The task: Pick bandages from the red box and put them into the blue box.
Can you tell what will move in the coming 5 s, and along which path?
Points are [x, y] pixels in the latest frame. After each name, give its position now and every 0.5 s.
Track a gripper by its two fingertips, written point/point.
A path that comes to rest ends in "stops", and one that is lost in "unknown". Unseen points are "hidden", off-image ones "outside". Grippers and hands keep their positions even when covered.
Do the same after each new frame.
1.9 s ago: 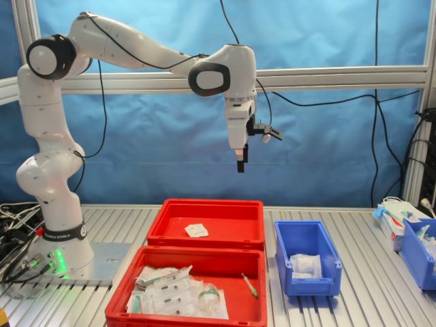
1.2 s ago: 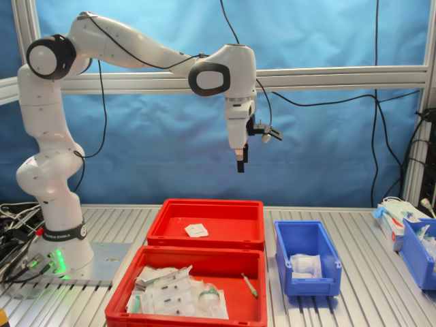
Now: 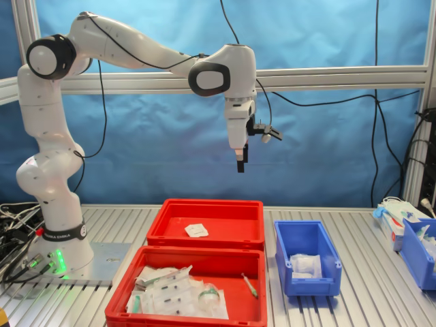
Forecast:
gripper: [241, 166]/[245, 158] [241, 166]/[245, 158] [241, 166]/[245, 158] [241, 166]/[245, 158] [241, 166]/[245, 158] [240, 165]/[242, 157] [239, 180]/[239, 171] [233, 192]/[232, 183] [222, 204]/[221, 194] [210, 214]/[209, 204] [203, 221]/[201, 210]

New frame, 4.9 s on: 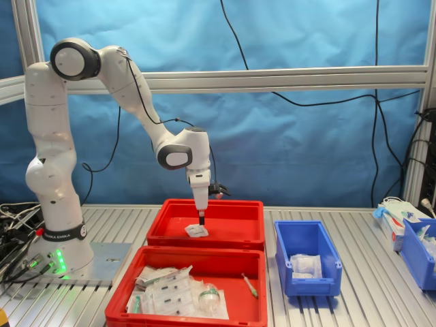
white bandage packet: [196, 230] [196, 230] [196, 230] [197, 230] [198, 229] [198, 228] [198, 227] [198, 224] [198, 216] [247, 163] [277, 163]
gripper: [203, 220]/[201, 210] [202, 220]/[199, 210] [198, 226]/[195, 216] [199, 230]/[196, 220] [202, 230]/[198, 219] [202, 228]/[199, 221] [202, 226]/[201, 222] [202, 225]/[201, 223] [205, 211]/[205, 209] [249, 160]/[249, 159] [279, 158]/[279, 157]

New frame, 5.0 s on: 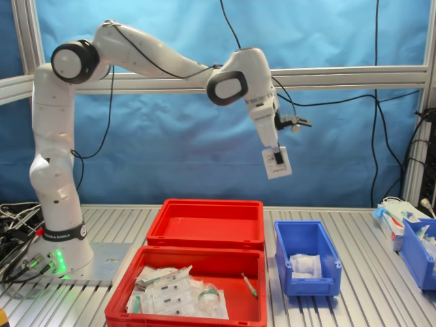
white bandage packet: [277, 163] [292, 185] [298, 198] [302, 200] [305, 222] [308, 244] [309, 249] stops
gripper: [279, 158]/[279, 157] [293, 180]/[293, 179] [300, 192]/[300, 191] [304, 194]/[304, 194] [306, 193]/[306, 192] [307, 194]/[306, 190] [307, 192]/[306, 186] [295, 176]/[296, 169] [277, 164]/[278, 155] [255, 156]/[258, 148] [252, 154]/[255, 146]

